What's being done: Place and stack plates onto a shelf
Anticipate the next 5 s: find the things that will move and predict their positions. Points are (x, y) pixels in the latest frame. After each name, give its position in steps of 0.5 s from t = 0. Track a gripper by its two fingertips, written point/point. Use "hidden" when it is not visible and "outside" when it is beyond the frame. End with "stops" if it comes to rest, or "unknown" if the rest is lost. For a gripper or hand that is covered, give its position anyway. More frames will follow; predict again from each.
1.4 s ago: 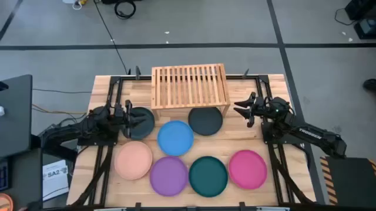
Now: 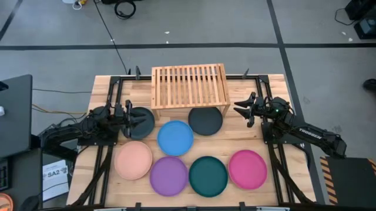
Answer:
robot's right gripper: (233, 108)/(234, 103) (234, 106)/(235, 102) (251, 107)/(249, 101) (241, 114)/(238, 109) (219, 135)/(217, 129) (213, 137)/(212, 132) (213, 136)/(212, 132) (214, 136)/(213, 134) (214, 135)/(214, 135) (215, 138)/(215, 138) (222, 141)/(222, 141)

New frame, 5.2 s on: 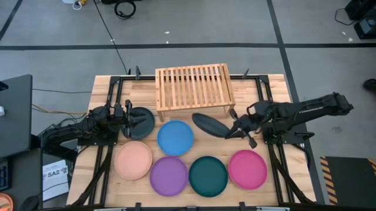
black plate: (211, 125) (215, 97) (217, 75) (212, 76) stops
robot's left gripper: (146, 115)/(146, 119) (146, 115)/(146, 119) (146, 114)/(146, 118) (146, 113)/(146, 117) (146, 113)/(146, 117) (146, 113)/(146, 117) (146, 113)/(146, 117) (146, 113)/(146, 117) (146, 113)/(146, 117) (141, 109)/(140, 113) (142, 114)/(140, 118)
robot's right gripper: (225, 138)/(224, 138) (222, 114)/(222, 113) (219, 94)/(219, 93) (214, 93)/(214, 93) (217, 94)/(217, 94) (217, 95)/(216, 93) (217, 95)/(216, 93) (217, 93)/(217, 89) (218, 93)/(218, 89) (222, 98)/(222, 94) (222, 121)/(221, 116)

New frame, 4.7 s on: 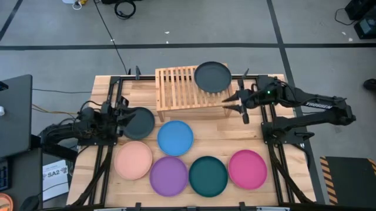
blue plate: (175, 138) (175, 138) (175, 138) (175, 138) (175, 138) (175, 138) (174, 137) (174, 136) (178, 132) (188, 135) (193, 133)
robot's left gripper: (136, 110)/(136, 114) (150, 121)/(149, 125) (166, 144)/(165, 149) (164, 151)/(163, 155) (163, 147)/(162, 151) (161, 147)/(159, 151) (162, 147)/(160, 151) (162, 147)/(161, 148) (167, 146)/(167, 146) (179, 155)/(179, 155) (180, 151)/(180, 151)
robot's right gripper: (222, 107)/(222, 103) (222, 128)/(221, 124) (223, 130)/(221, 126) stops

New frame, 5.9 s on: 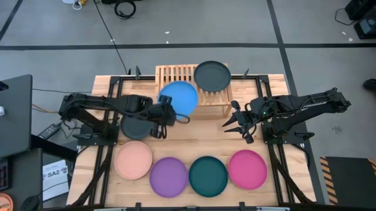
blue plate: (178, 100) (172, 77) stops
robot's left gripper: (172, 117)/(172, 117) (168, 96)/(168, 96) (169, 95)/(169, 95) (170, 95)/(170, 95) (170, 94)/(170, 96) (171, 93)/(170, 97) (175, 89)/(175, 93) (175, 91)/(175, 95) (179, 105)/(179, 110) (180, 109)/(180, 114) (180, 109)/(180, 114)
robot's right gripper: (224, 132)/(223, 128) (224, 132)/(223, 127) (224, 132)/(223, 127) (224, 132)/(223, 128) (224, 132)/(223, 128) (224, 132)/(223, 128) (225, 133)/(223, 129) (227, 139)/(225, 135) (233, 151)/(231, 147) (237, 157)/(235, 153) (239, 157)/(237, 154)

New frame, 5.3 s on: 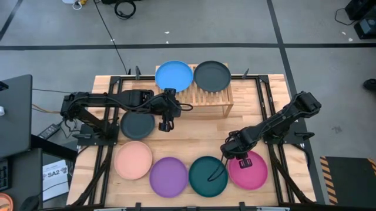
magenta plate: (247, 169) (247, 169) (247, 169) (246, 169) (245, 165) (243, 161) (240, 156) (237, 151) (233, 145) (228, 131) (221, 104)
robot's right gripper: (238, 156)/(237, 153) (238, 155)/(237, 152) (238, 154)/(237, 152) (240, 152)/(240, 152) (240, 147)/(240, 147) (238, 141)/(238, 140) (237, 136)/(237, 136) (238, 133)/(238, 133) (231, 128)/(231, 128) (223, 113)/(223, 113) (223, 83)/(223, 83)

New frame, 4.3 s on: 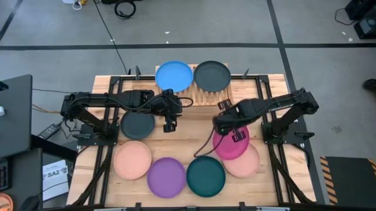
magenta plate: (231, 141) (223, 116) (219, 87) (219, 67) (218, 69) (217, 72) (217, 71) (216, 73) (215, 75) stops
robot's left gripper: (181, 111)/(182, 115) (181, 111)/(182, 115) (181, 111)/(182, 115) (181, 111)/(182, 115) (181, 111)/(182, 115) (181, 111)/(182, 115) (181, 111)/(182, 115) (181, 111)/(182, 115) (181, 111)/(182, 115) (179, 112)/(179, 116) (168, 129)/(169, 133)
robot's right gripper: (226, 121)/(226, 121) (221, 96)/(221, 96) (222, 67)/(222, 67) (227, 50)/(227, 50) (227, 53)/(227, 53) (226, 55)/(226, 55) (225, 55)/(225, 54) (225, 55)/(225, 53) (224, 56)/(225, 53) (225, 57)/(226, 54) (225, 62)/(226, 59)

